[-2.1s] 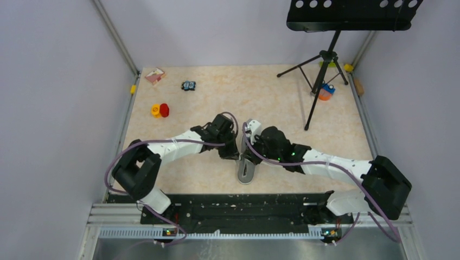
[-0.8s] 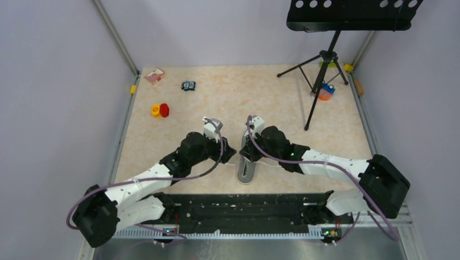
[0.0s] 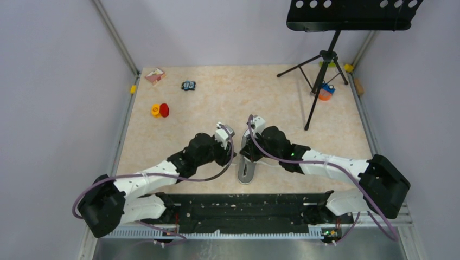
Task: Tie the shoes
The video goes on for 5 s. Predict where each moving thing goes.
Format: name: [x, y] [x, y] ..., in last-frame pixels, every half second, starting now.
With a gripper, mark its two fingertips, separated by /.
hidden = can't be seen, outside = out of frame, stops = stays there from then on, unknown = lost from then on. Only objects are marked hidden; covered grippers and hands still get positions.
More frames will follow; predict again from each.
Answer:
robot's left gripper: [233, 151]/[236, 154] [237, 156]/[237, 156] [240, 153]/[240, 153] [241, 155]/[241, 155] [242, 156]/[242, 156] [245, 155]/[245, 155] [245, 155]/[247, 156] [246, 153]/[249, 155] [247, 154]/[250, 156] stops
robot's right gripper: [240, 152]/[240, 152] [243, 152]/[243, 152] [241, 152]/[243, 151] [241, 150]/[244, 148] [238, 148]/[244, 145] [241, 146]/[241, 146] [242, 146]/[242, 146] [242, 146]/[242, 146] [242, 145]/[242, 145] [242, 145]/[242, 145] [252, 137]/[268, 136]

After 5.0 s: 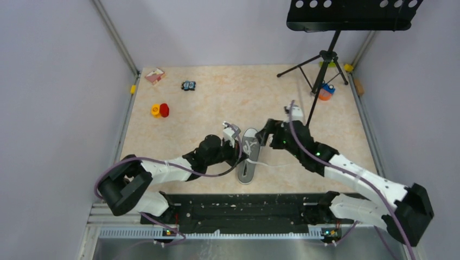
robot's right gripper: [257, 134]/[272, 135] [278, 159]/[291, 166] [278, 163]/[288, 171] [281, 158]/[281, 158] [270, 140]/[270, 140] [238, 129]/[238, 129] [245, 148]/[245, 148] [252, 153]/[252, 153] [258, 164]/[258, 164] [258, 164]/[258, 164] [255, 167]/[255, 167]

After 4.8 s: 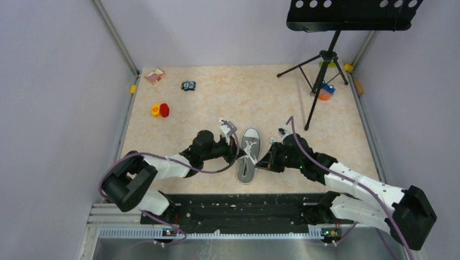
robot's right gripper: [256, 165]/[256, 165] [254, 167]/[254, 167] [255, 160]/[261, 161] [251, 159]/[257, 159] [252, 159]/[258, 159] [261, 167]/[268, 167] [248, 162]/[258, 162] [258, 173]/[270, 172] [255, 160]/[266, 159] [249, 150]/[256, 150] [245, 153]/[250, 152]

